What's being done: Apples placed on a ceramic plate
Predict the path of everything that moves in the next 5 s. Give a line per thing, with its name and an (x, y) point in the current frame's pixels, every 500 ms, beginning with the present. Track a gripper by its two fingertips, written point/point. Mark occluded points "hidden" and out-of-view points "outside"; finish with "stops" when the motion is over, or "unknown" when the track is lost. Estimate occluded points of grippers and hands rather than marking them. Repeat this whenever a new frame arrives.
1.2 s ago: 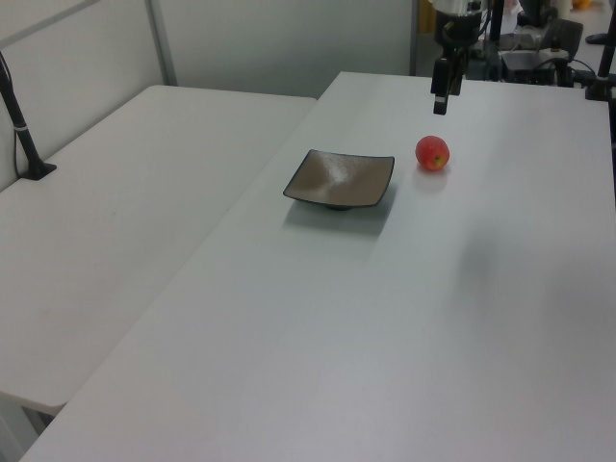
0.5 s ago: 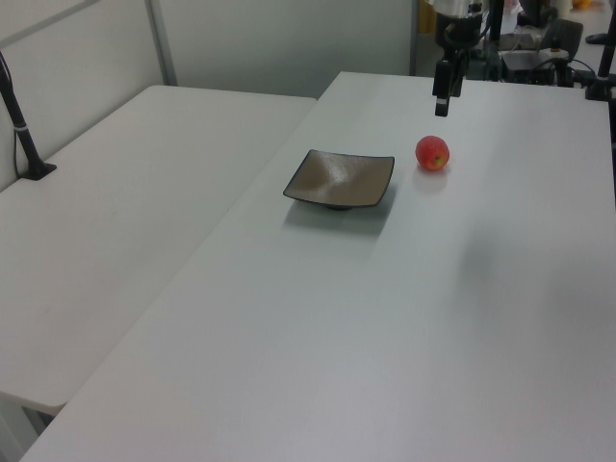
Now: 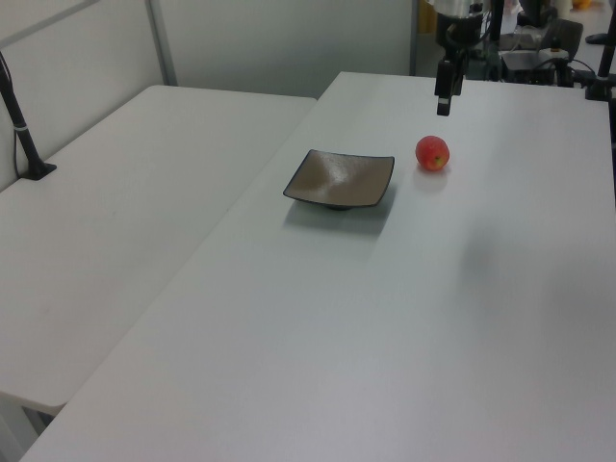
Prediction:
red apple: (432, 153) (432, 153) (432, 153) (432, 153) (432, 153) (431, 151) (430, 151) (430, 150) (412, 141) (386, 127) (364, 149)
gripper: (453, 96)/(442, 115) (461, 72)/(456, 91) (464, 66)/(463, 87) (458, 84)/(459, 106) (451, 106)/(457, 127) (432, 127)/(438, 150) (429, 132)/(436, 155) (430, 137)/(436, 154) (417, 123)/(422, 140) (390, 106)/(390, 124) (368, 134)/(368, 152)

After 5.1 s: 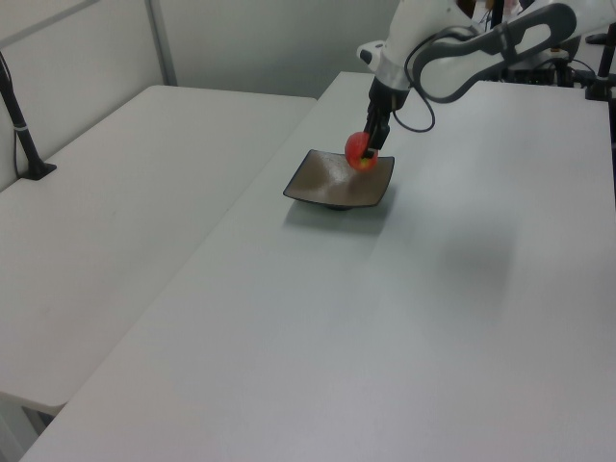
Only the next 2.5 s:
red apple: (361, 152) (349, 176) (337, 178) (335, 179) (348, 178) (350, 177)
gripper: (366, 137)/(366, 156) (365, 131)/(366, 157) (400, 117)/(398, 140) (422, 94)/(412, 112) (457, 84)/(445, 102) (464, 91)/(453, 110)

